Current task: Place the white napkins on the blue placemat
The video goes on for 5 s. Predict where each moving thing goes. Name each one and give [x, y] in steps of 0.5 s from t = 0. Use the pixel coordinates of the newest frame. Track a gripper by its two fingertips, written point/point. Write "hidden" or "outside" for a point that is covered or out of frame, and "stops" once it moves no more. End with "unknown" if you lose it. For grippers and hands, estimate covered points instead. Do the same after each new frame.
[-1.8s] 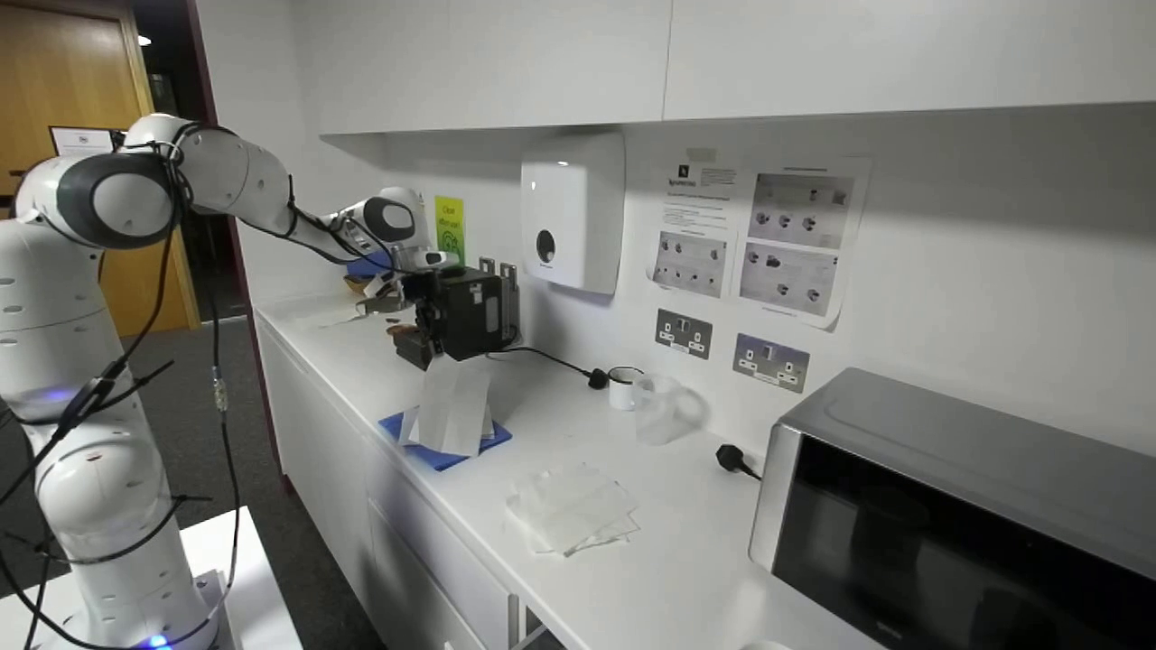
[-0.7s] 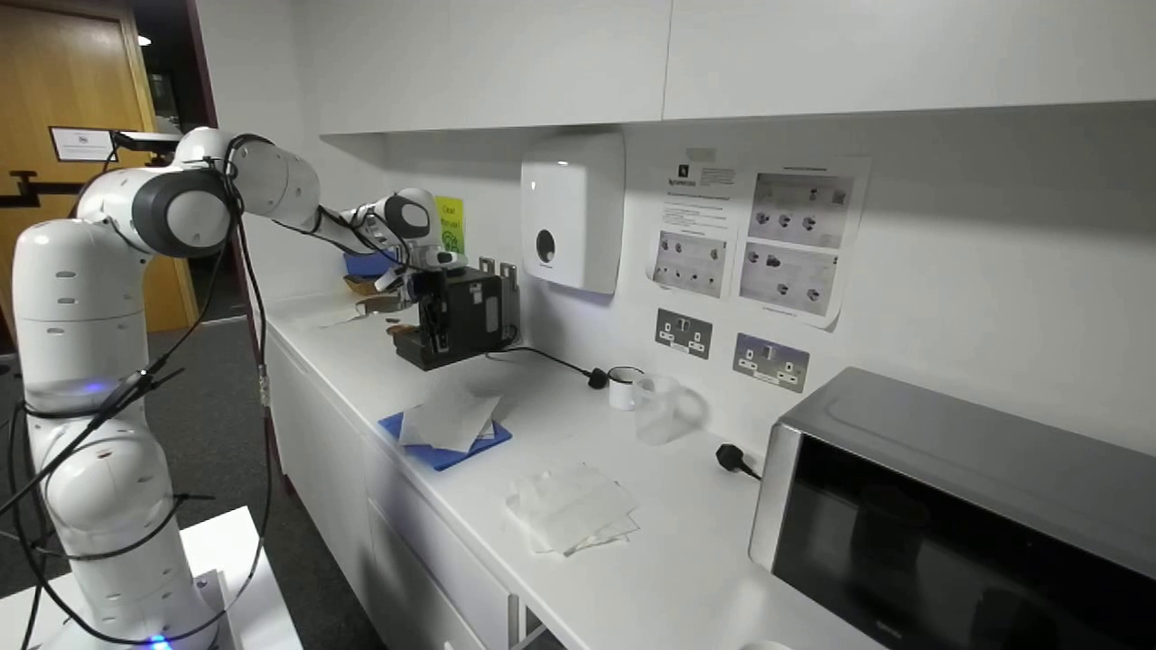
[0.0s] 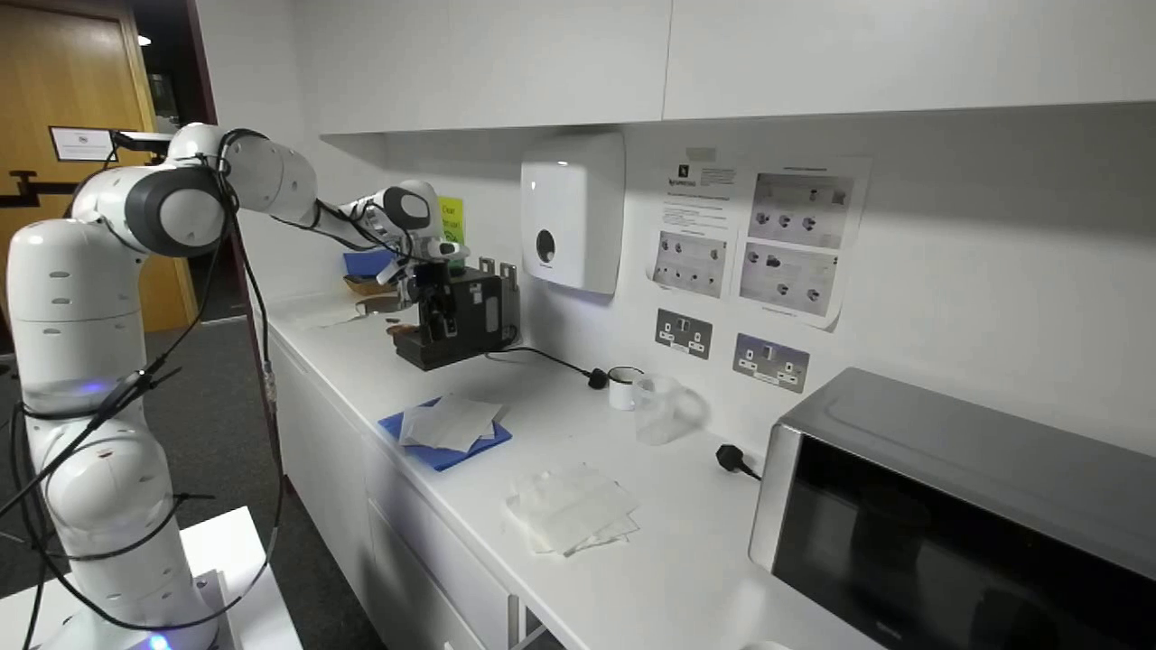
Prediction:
gripper: [452, 337]/[439, 342] [477, 329]/[459, 337] [504, 374]/[481, 370] [513, 405]/[483, 403] [516, 429]/[482, 429] [520, 449]/[482, 454] [520, 460]/[481, 467] [525, 474]/[484, 484] [530, 486]/[489, 497] stops

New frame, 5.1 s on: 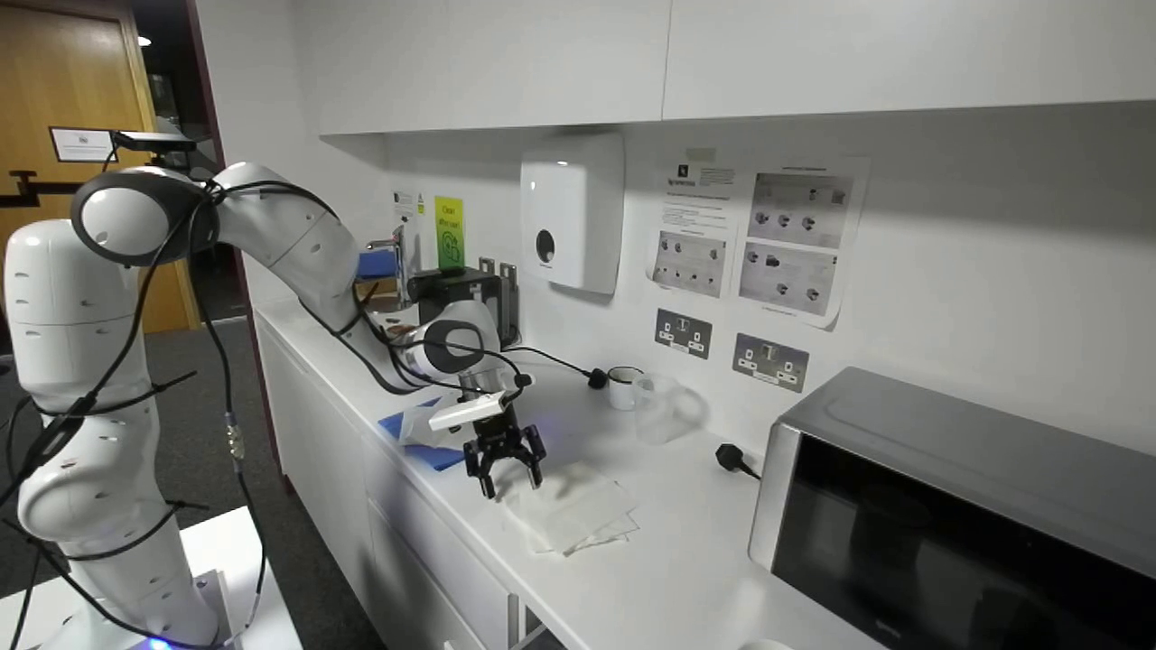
white paper napkin: [574, 506] [574, 506] [574, 506] [575, 506] [577, 506] [582, 506] [585, 504] [579, 494] [563, 476] [540, 458] [517, 441]
gripper: [536, 488]/[494, 497] [541, 482]/[499, 492] [540, 486]/[498, 496] [542, 486]/[500, 497] [538, 492]/[509, 499] [525, 499]/[522, 499] [524, 491]/[524, 491] [523, 466]/[522, 466] [509, 436]/[509, 436] [491, 411]/[490, 411] [474, 401]/[474, 401]

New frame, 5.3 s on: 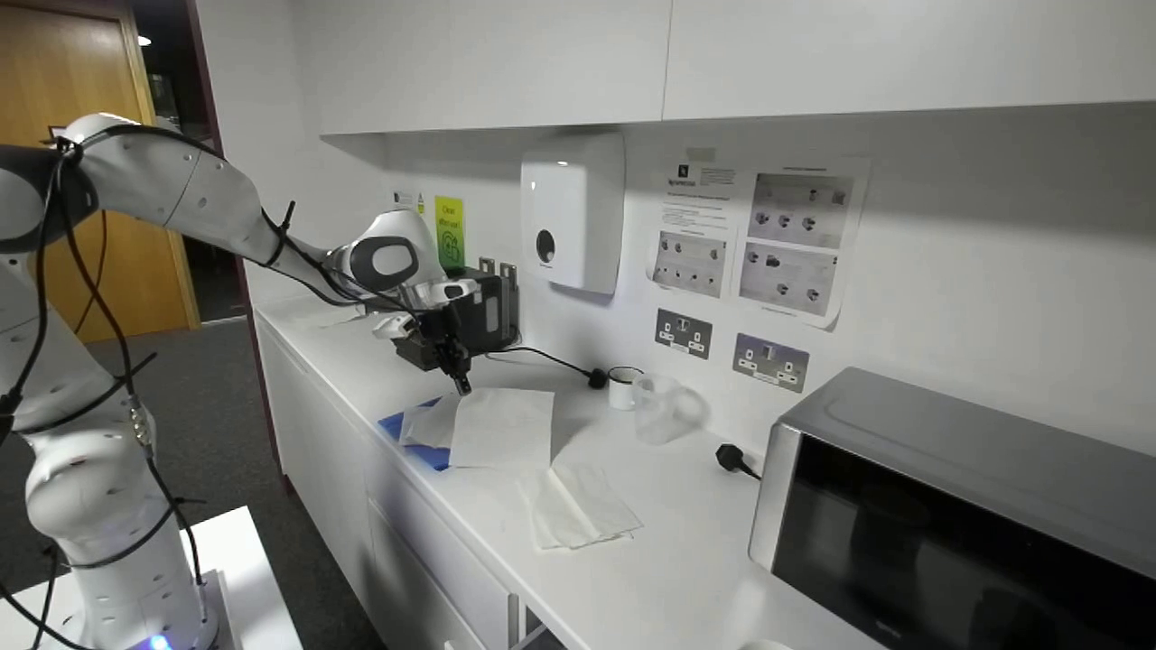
white paper napkin: [502, 430] [484, 414] [467, 401] [463, 402] [461, 406] [460, 415] stops
gripper: [467, 394]/[467, 394] [451, 375]/[451, 376] [435, 370]/[434, 370] [427, 371]/[427, 371] [424, 368]/[424, 368] [431, 363]/[420, 365] [438, 357]/[414, 361] [465, 347]/[440, 364] [493, 370]/[463, 392] [520, 403]/[485, 423] [525, 421]/[489, 437]

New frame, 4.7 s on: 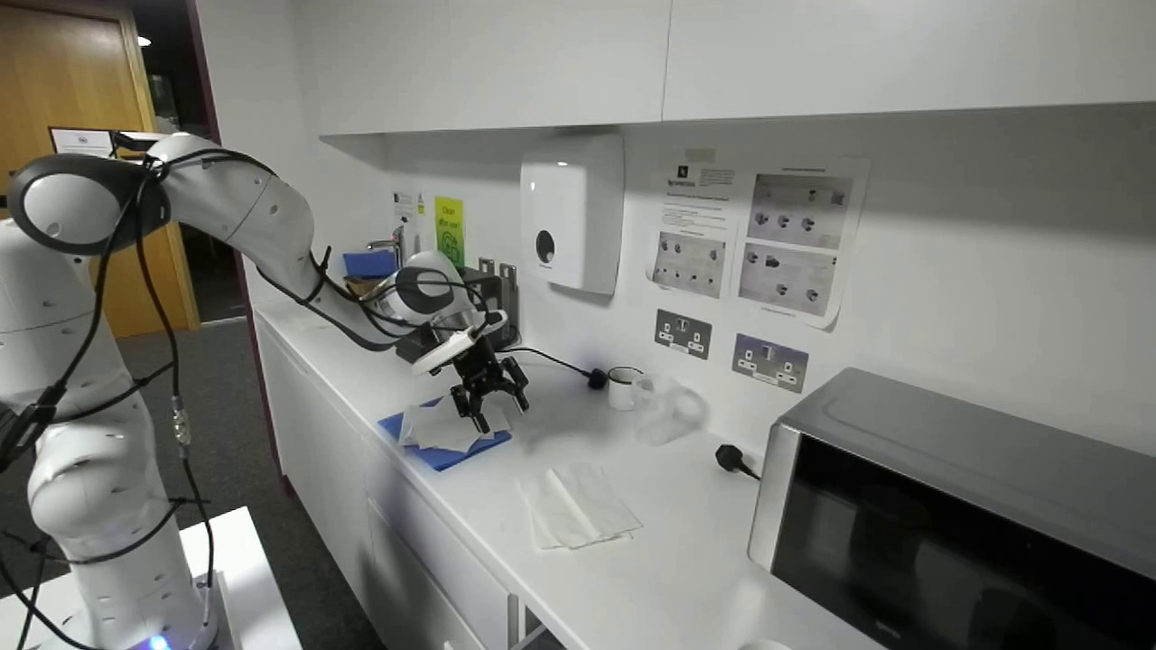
gripper: [525, 413]/[489, 431] [528, 426]/[490, 441] [533, 437]/[494, 452] [541, 449]/[501, 463] [546, 457]/[505, 471] [549, 460]/[509, 474] [552, 463]/[511, 476] [554, 465]/[514, 479] [554, 471]/[521, 481] [543, 481]/[533, 484] [538, 484]/[538, 484]

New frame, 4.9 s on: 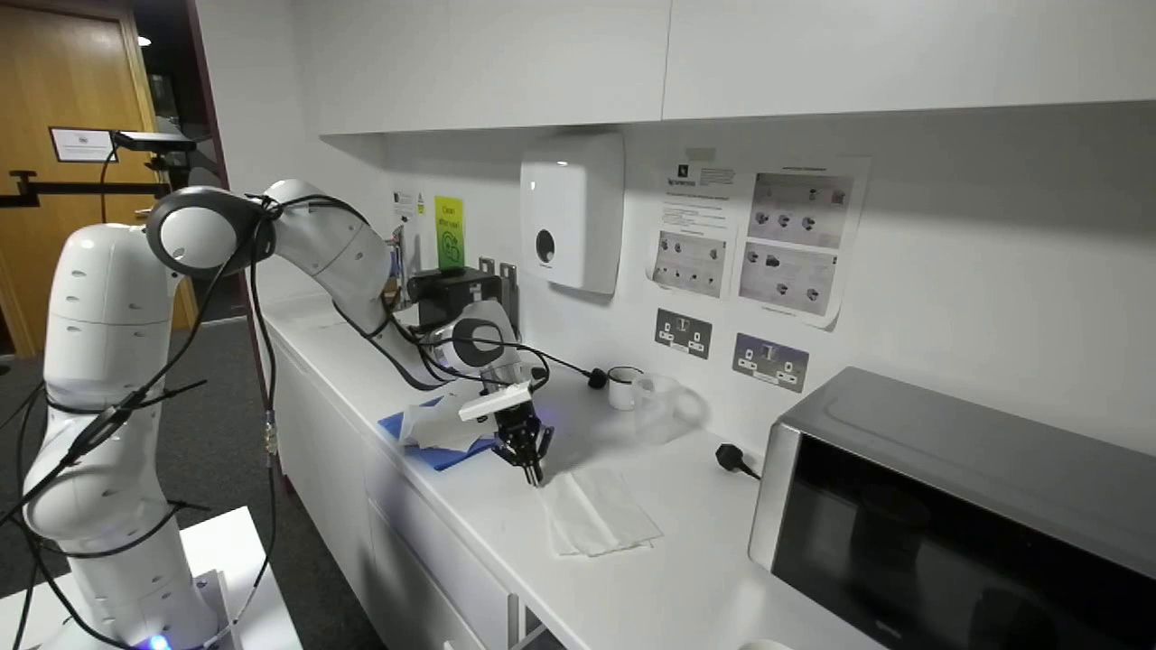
white paper napkin: [598, 511] [598, 508] [578, 495] [546, 478] [520, 446] [483, 405] [460, 410] [439, 418] [424, 422] [427, 421] [444, 416]
white paper napkin: [594, 515] [594, 515] [573, 509] [539, 500] [522, 495] stops
gripper: [538, 484]/[538, 484] [543, 468]/[542, 468] [537, 440]/[537, 440] [518, 417]/[517, 417] [504, 378]/[504, 378] [481, 347]/[481, 347] [463, 350]/[463, 350] [445, 359]/[445, 360] [419, 365]/[418, 365] [421, 365]/[421, 365] [453, 360]/[453, 360]

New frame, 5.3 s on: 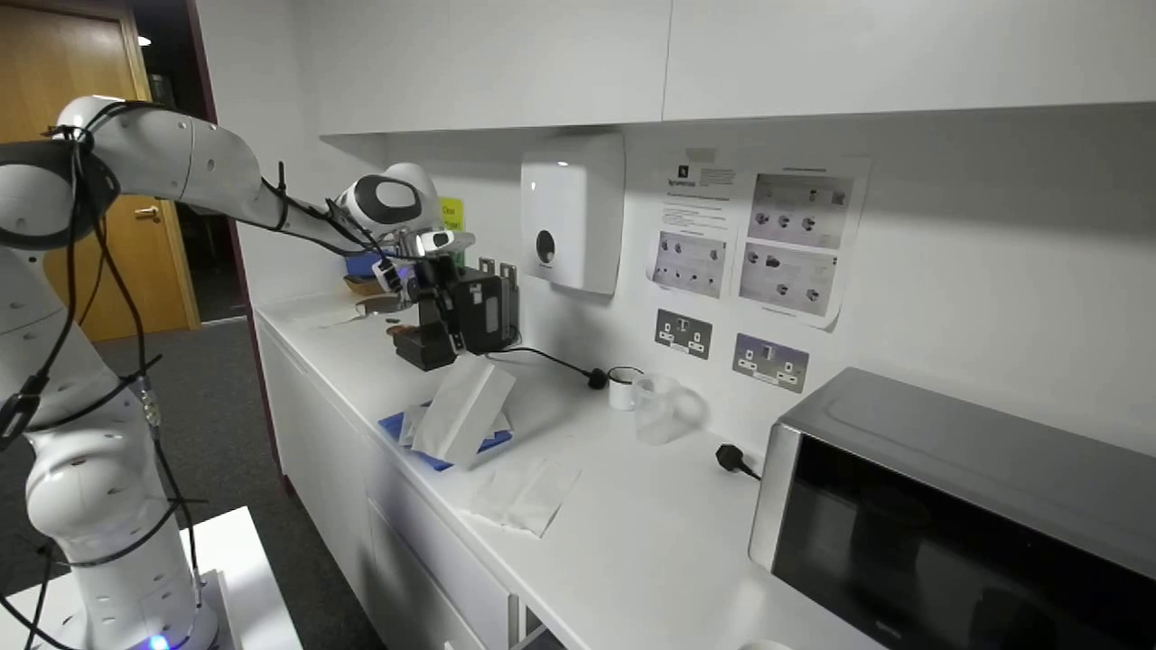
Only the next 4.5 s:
white paper napkin: [462, 410] [476, 408] [462, 413] [450, 410] [452, 406] [452, 408] [452, 411] [450, 416] [448, 424] [446, 430]

